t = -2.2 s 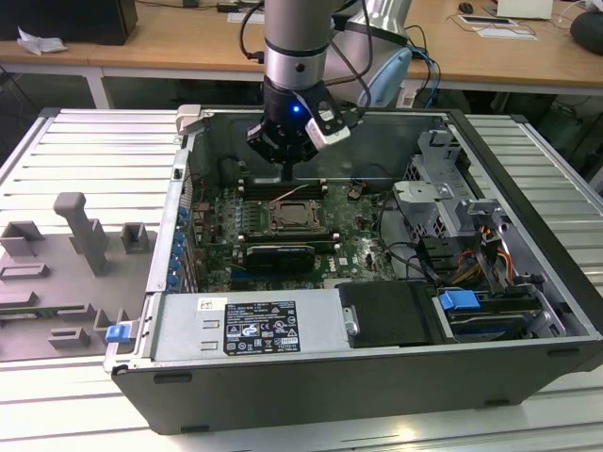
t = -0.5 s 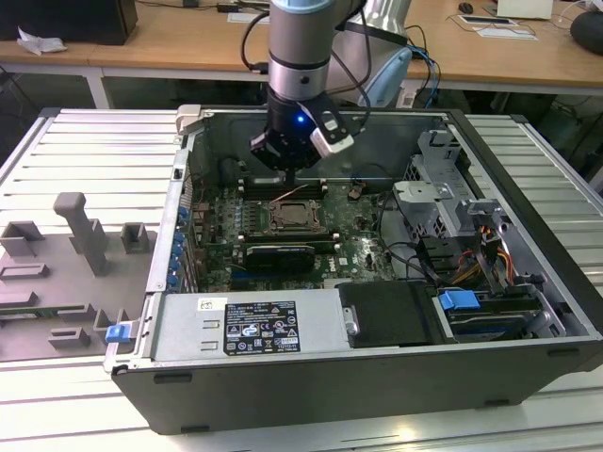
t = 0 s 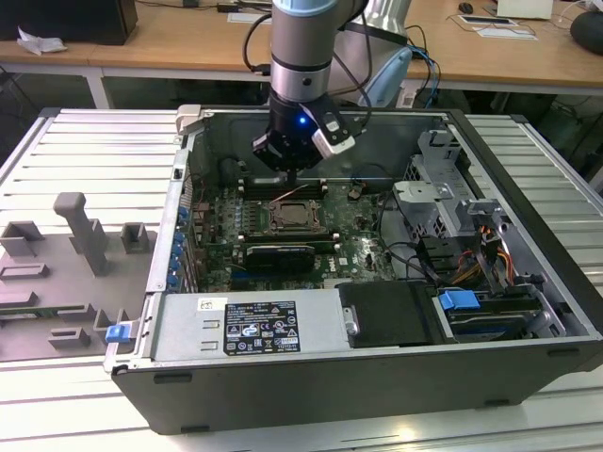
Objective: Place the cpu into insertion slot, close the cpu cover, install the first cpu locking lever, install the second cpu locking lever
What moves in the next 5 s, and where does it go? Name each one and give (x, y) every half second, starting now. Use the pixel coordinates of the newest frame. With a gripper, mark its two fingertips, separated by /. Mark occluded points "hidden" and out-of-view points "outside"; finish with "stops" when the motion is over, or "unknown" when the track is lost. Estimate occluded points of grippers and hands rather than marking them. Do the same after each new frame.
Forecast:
gripper: (290, 186)/(290, 186) (293, 187)/(292, 187) (294, 187)/(294, 187) (295, 188)/(294, 188) (295, 189)/(295, 189) (297, 190)/(297, 190) (300, 192)/(300, 192) (301, 194)/(301, 194) stops

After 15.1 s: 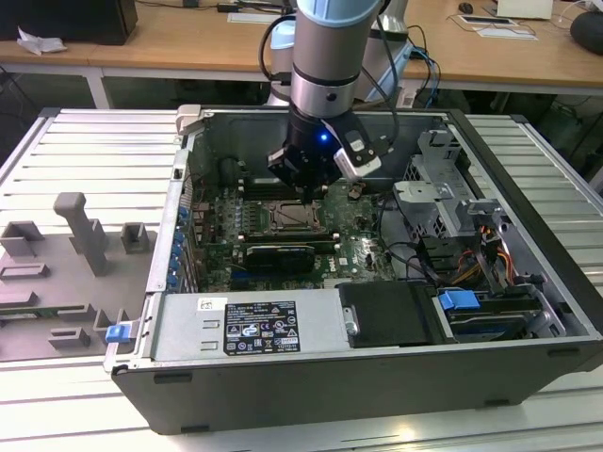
gripper: (307, 202)/(307, 202) (307, 206)/(307, 206) (306, 209)/(305, 209) (300, 209)/(300, 209) (298, 209)/(298, 209) stops

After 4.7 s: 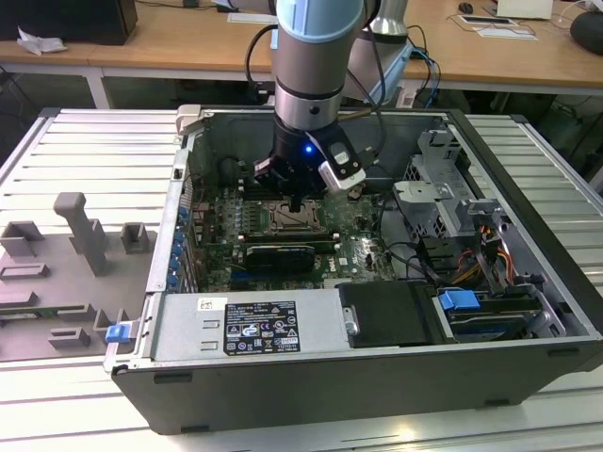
dark CPU locking lever: (293, 218) (293, 219) (293, 219) (293, 219) (293, 220) (292, 222) (292, 224) (291, 226) stops
gripper: (295, 210)/(295, 210) (295, 209)/(295, 209) (295, 212)/(295, 212) (298, 213)/(298, 213) (298, 215)/(298, 215) (299, 218)/(299, 218) (299, 222)/(298, 222) (289, 227)/(288, 227) (283, 229)/(283, 229) (277, 230)/(277, 230) (274, 232)/(274, 232)

